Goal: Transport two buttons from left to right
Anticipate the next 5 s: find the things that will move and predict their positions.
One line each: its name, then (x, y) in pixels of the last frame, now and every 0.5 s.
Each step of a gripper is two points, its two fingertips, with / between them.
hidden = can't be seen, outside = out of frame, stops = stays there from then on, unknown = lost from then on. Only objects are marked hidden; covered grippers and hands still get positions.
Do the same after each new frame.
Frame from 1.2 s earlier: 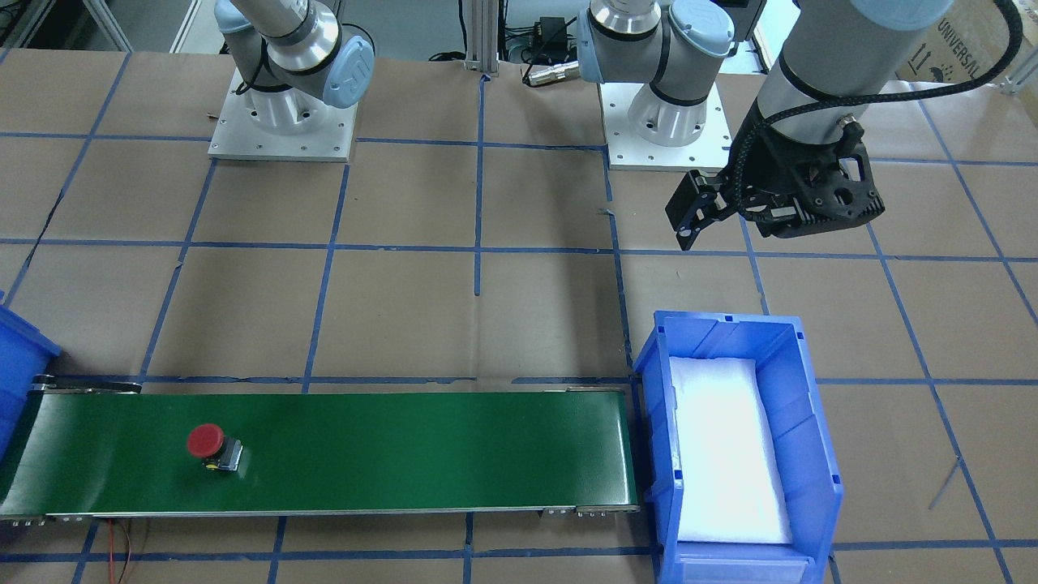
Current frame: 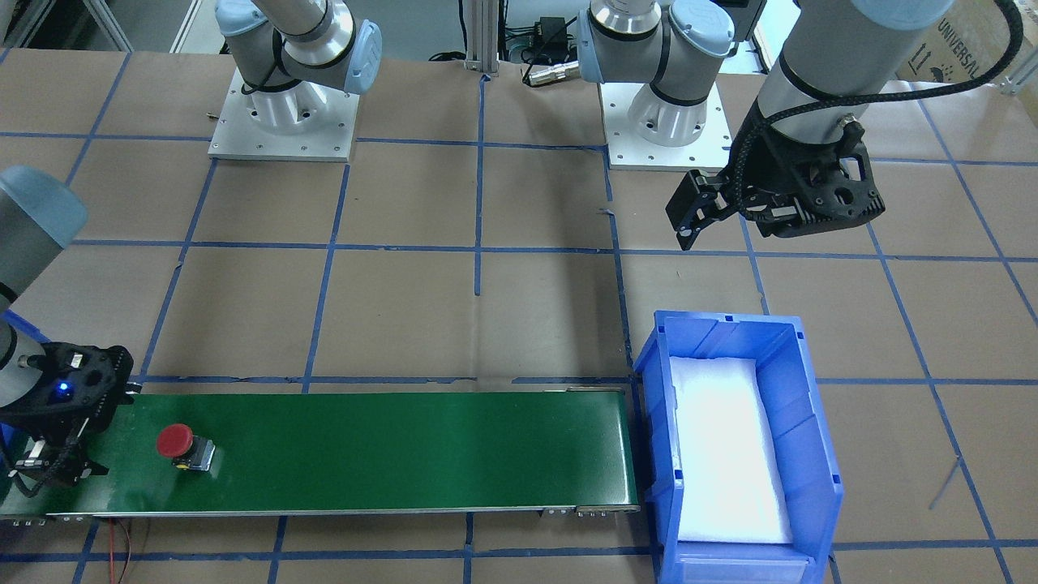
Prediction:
red push button: (185, 448) (174, 448) (164, 449) (154, 449) (143, 449) (134, 450) (124, 451) (118, 451) hidden hidden hidden
robot's right gripper: (128, 404)/(103, 469) (140, 415)/(114, 483) (141, 417)/(115, 484) (142, 417)/(116, 484) (142, 417)/(116, 484) (142, 417)/(116, 485) (142, 418)/(117, 485) (125, 441)/(113, 475) (29, 461)/(13, 496) outside outside

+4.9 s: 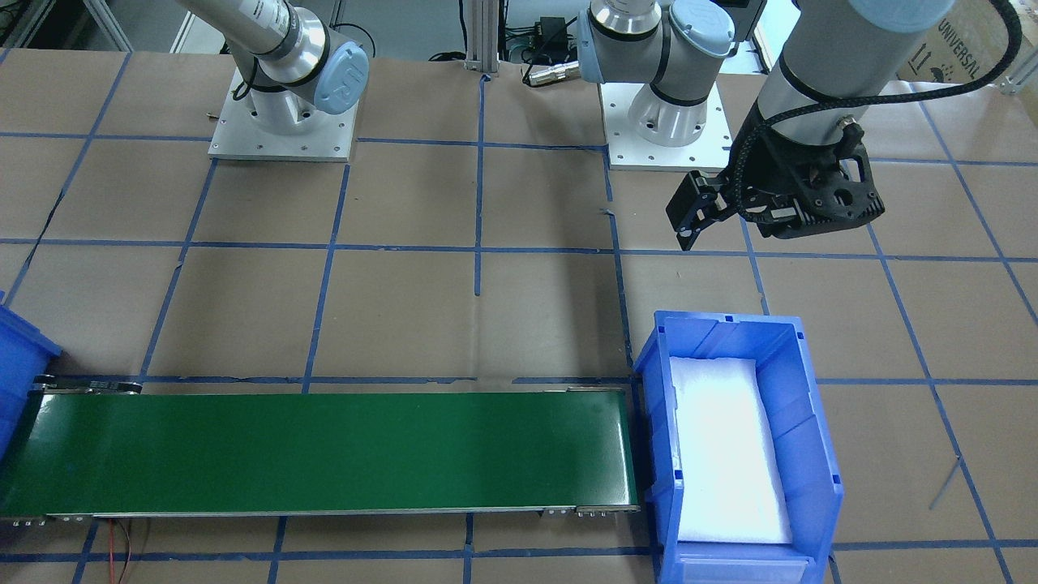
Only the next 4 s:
robot's right gripper: outside outside outside outside outside outside (193, 190)/(106, 242) (259, 194)/(159, 213) (292, 202)/(201, 215)

